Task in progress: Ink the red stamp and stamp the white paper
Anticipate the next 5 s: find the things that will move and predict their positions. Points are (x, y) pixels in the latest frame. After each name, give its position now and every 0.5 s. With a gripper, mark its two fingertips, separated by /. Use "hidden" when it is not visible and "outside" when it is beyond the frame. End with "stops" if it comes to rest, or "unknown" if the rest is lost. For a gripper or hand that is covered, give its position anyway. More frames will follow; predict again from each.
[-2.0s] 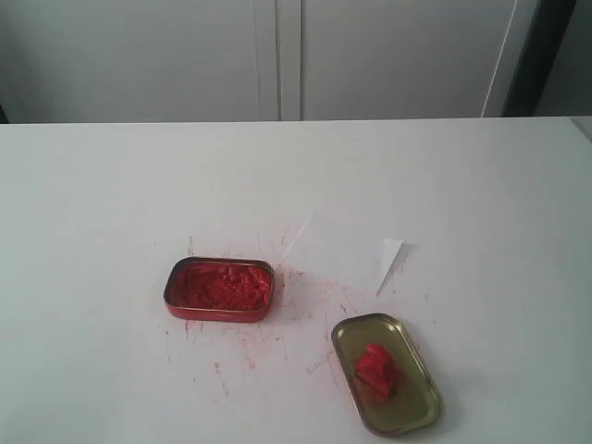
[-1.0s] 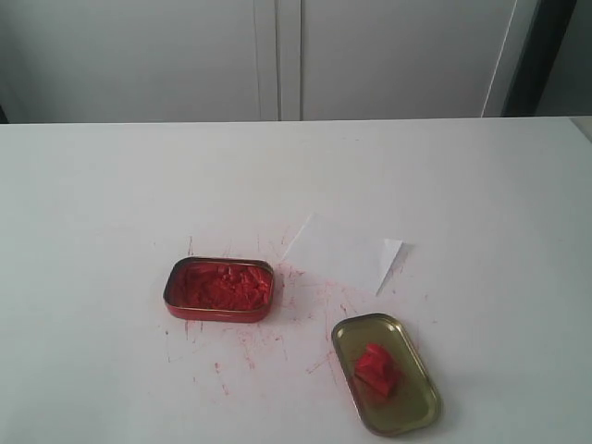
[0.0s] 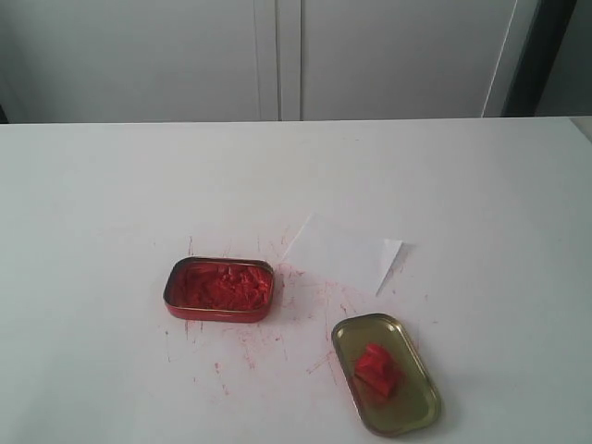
red stamp: (377, 370) (377, 370) (377, 370) (377, 370) (377, 370) (377, 370) (377, 370) (378, 371) (378, 370) (377, 358) (375, 345)
robot's right gripper: outside outside outside (522, 246)/(522, 246) (450, 321)/(450, 321) (388, 344)/(389, 344) (366, 360)/(390, 340) (365, 379)/(389, 360) (374, 376)/(382, 369) (373, 364)/(381, 357) (372, 348)/(380, 341)

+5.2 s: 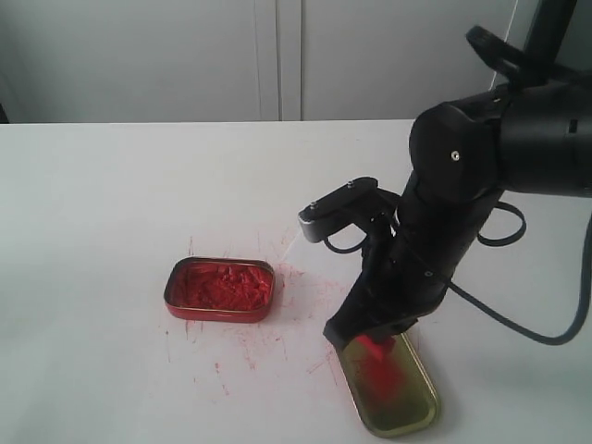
red stamp: (375, 340) (340, 310) (305, 280) (270, 256) (240, 259) (221, 283) (217, 288) (217, 288) (215, 284) (212, 278) (210, 282)
red ink tin: (219, 290) (219, 290) (219, 290) (219, 290) (219, 290) (219, 290) (219, 290) (219, 290) (216, 289) (211, 288) (208, 294)
robot's right gripper: (371, 341)/(379, 334) (350, 297)/(359, 291) (331, 268)/(339, 262) (263, 258)/(272, 251) (238, 258)/(246, 252) (221, 282)/(228, 275) (225, 297)/(231, 290) (223, 295)/(230, 288) (219, 284)/(226, 278) (209, 279)/(217, 274) (204, 278)/(212, 273)

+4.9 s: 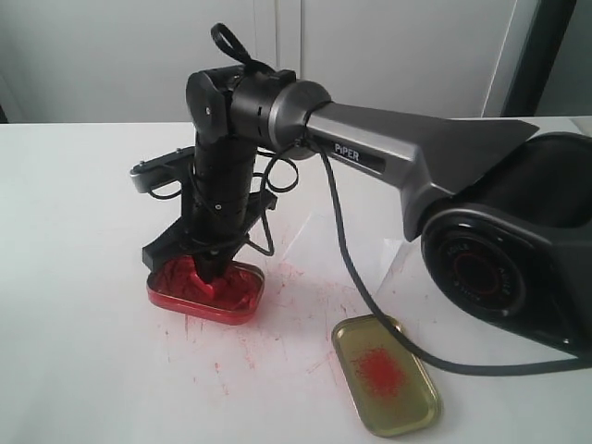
red stamp: (207, 277) (222, 300) (217, 297) (212, 283) (228, 267) (285, 239) (326, 229) (340, 246) stops
red ink tin: (205, 290) (218, 311) (213, 309) (209, 302) stops
robot's right gripper: (204, 279)/(212, 274) (217, 303)/(225, 298) (211, 298)/(220, 294) (206, 283)/(214, 280) (222, 268)/(230, 264) (275, 237)/(283, 234) (321, 227)/(329, 225) (335, 248)/(343, 245) (338, 262)/(346, 259) (339, 268)/(347, 266) (340, 269)/(348, 266)

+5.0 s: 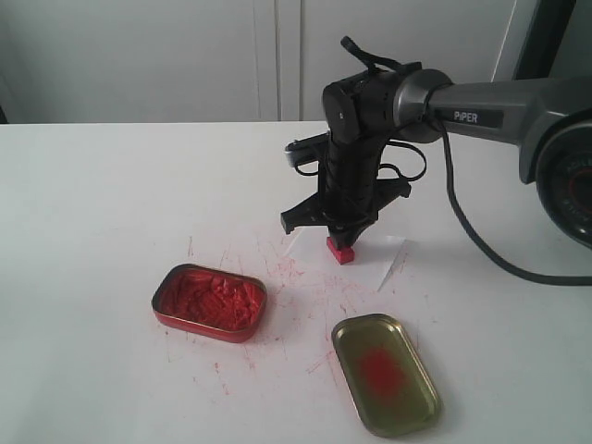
red stamp: (340, 246) (340, 246) (342, 249) (332, 239) (327, 240) (327, 248) (325, 244) (332, 234) (268, 199) (229, 194) (231, 209)
white paper: (344, 252) (344, 252) (345, 254) (336, 247) (328, 248) (326, 254) (323, 252) (320, 258) stops
robot's right gripper: (340, 269)/(348, 266) (338, 264)/(347, 261) (334, 254)/(343, 252) (326, 242)/(335, 240) (327, 231)/(336, 231) (321, 247)/(329, 248) (319, 243)/(327, 244) (325, 234)/(333, 235) (264, 192)/(270, 196) (212, 204)/(219, 209) (221, 216)/(227, 221)

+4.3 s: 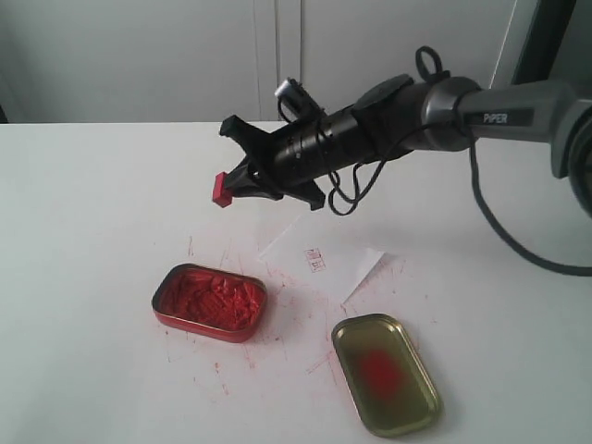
red stamp: (228, 189) (231, 203) (233, 217) (236, 227) (243, 228) stops
robot's right gripper: (225, 186)/(231, 191) (217, 215)/(223, 220) (221, 216)/(230, 224) (218, 212)/(239, 230) (240, 208)/(264, 223) (248, 205)/(271, 214) (281, 239)/(281, 239) (372, 245)/(372, 245) (541, 285)/(541, 285) (579, 291)/(579, 291) outside

